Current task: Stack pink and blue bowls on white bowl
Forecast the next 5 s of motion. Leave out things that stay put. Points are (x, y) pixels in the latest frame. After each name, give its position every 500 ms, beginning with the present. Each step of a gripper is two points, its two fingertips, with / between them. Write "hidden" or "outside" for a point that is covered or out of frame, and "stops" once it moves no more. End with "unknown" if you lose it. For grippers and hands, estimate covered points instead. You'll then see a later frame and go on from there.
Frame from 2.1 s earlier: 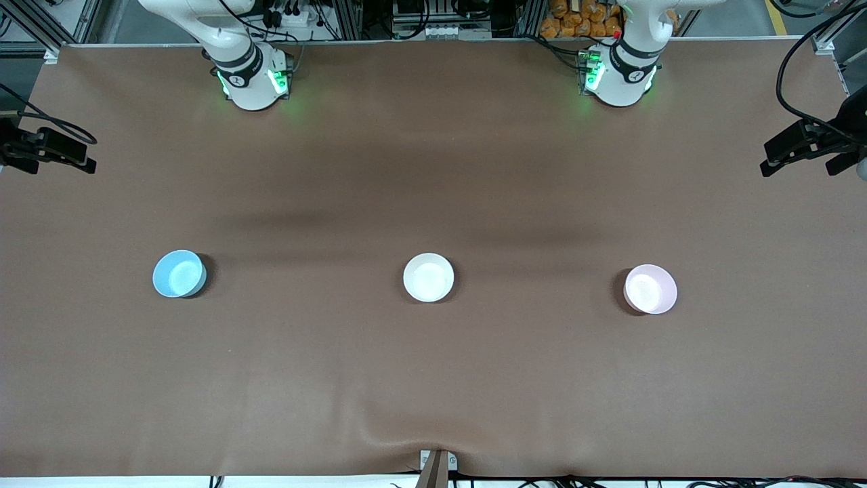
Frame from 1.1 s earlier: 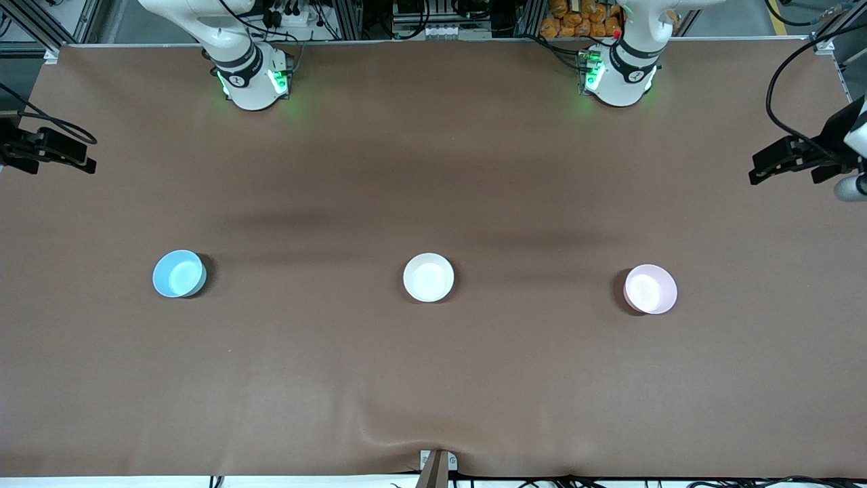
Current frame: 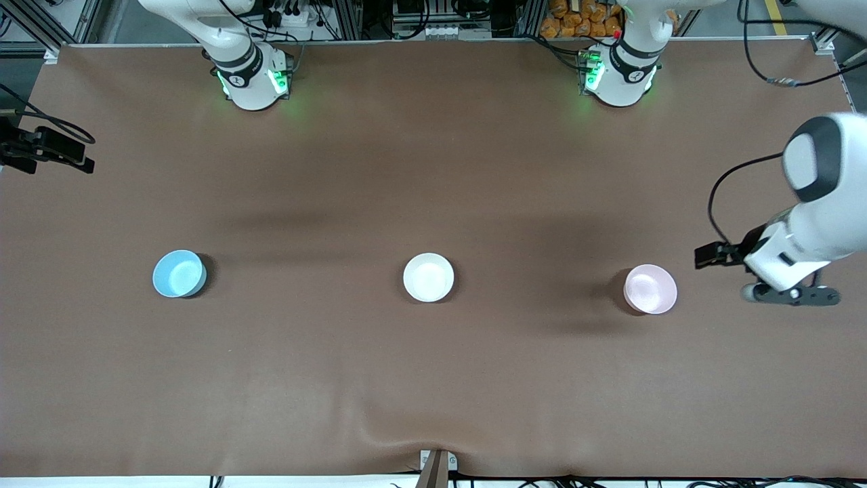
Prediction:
pink bowl: (649, 289) (649, 289) (649, 289) (648, 294) (641, 299) (579, 297) (520, 295) (488, 290) (457, 285) (428, 280) (428, 274)
robot's left gripper: (699, 266)/(746, 268) (685, 285)/(728, 288) (673, 295)/(706, 298) (671, 301)/(693, 303) (670, 304)/(672, 304) (634, 304)/(635, 304) (543, 292)/(544, 291) (474, 290)/(475, 290) (451, 280)/(452, 280) (452, 277)/(453, 277) (446, 265)/(447, 265)

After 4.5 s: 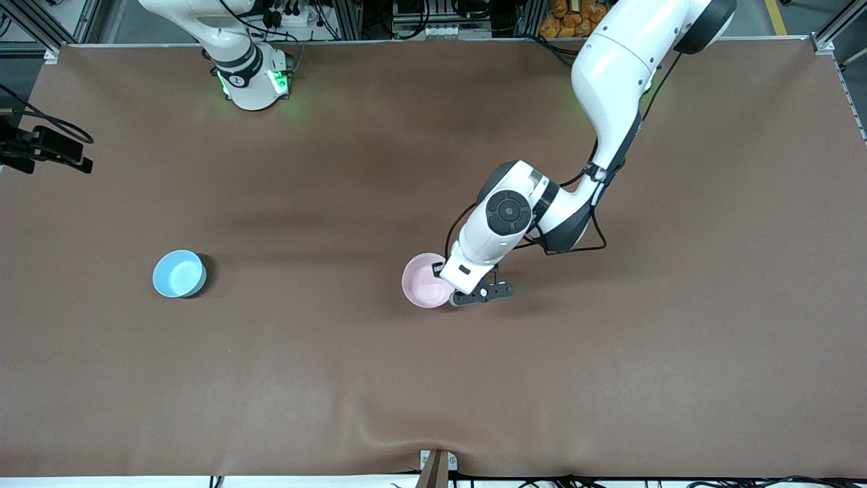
robot's left gripper: (452, 278)/(453, 277) (445, 265)/(446, 265) (452, 265)/(453, 264) (452, 266)/(453, 266) (446, 273)/(469, 269) (461, 289)/(497, 280) (551, 317)/(592, 308) (649, 327)/(694, 327) (710, 263)/(764, 265) (756, 189)/(819, 189) (784, 184)/(849, 181)
robot's right gripper: (35, 168)/(89, 168) (35, 168)/(89, 168) (35, 168)/(89, 168) (35, 168)/(89, 168) (35, 168)/(89, 168) (34, 168)/(88, 168) (44, 176)/(96, 176) (111, 212)/(155, 211) (139, 266)/(181, 266) (139, 306)/(175, 304) (125, 308)/(160, 302)

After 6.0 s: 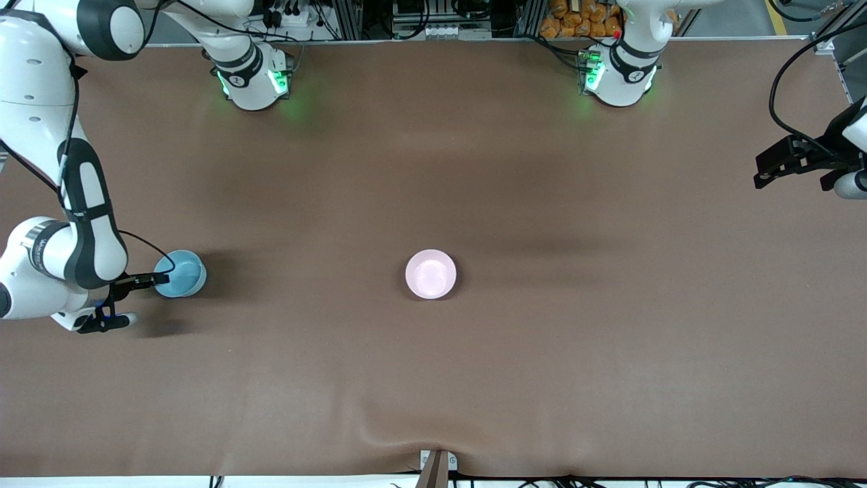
blue bowl: (179, 274) (201, 276) (233, 276) (334, 263) (409, 253) (416, 258) (431, 265) (428, 270) stops
robot's right gripper: (149, 281)/(166, 278) (155, 277)/(156, 277) (210, 282)/(211, 282) (316, 263)/(317, 263) (391, 248)/(392, 248) (397, 255)/(398, 255) (411, 260)/(412, 260) (407, 264)/(408, 265) (398, 266)/(416, 269) (311, 282)/(348, 287) (166, 254)/(206, 254)

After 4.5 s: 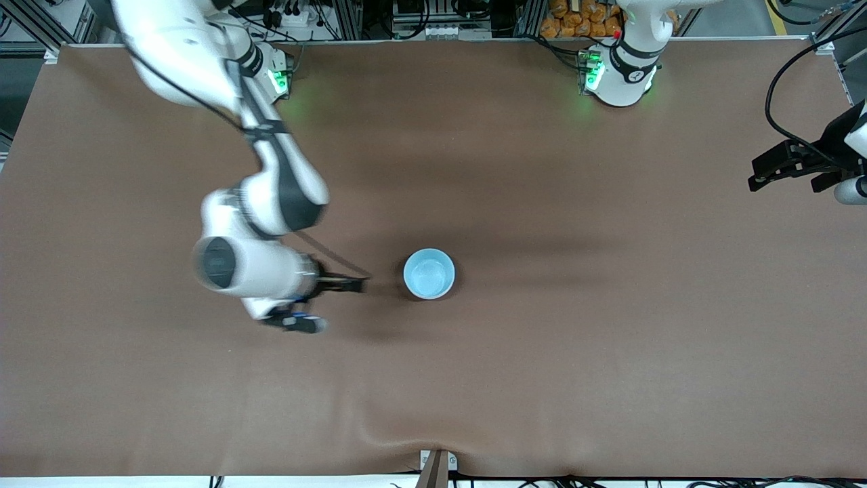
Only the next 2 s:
robot's right gripper: (322, 281)/(358, 286) (176, 258)/(215, 258) (97, 202)/(141, 202) (55, 186)/(107, 187) (39, 175)/(94, 177)

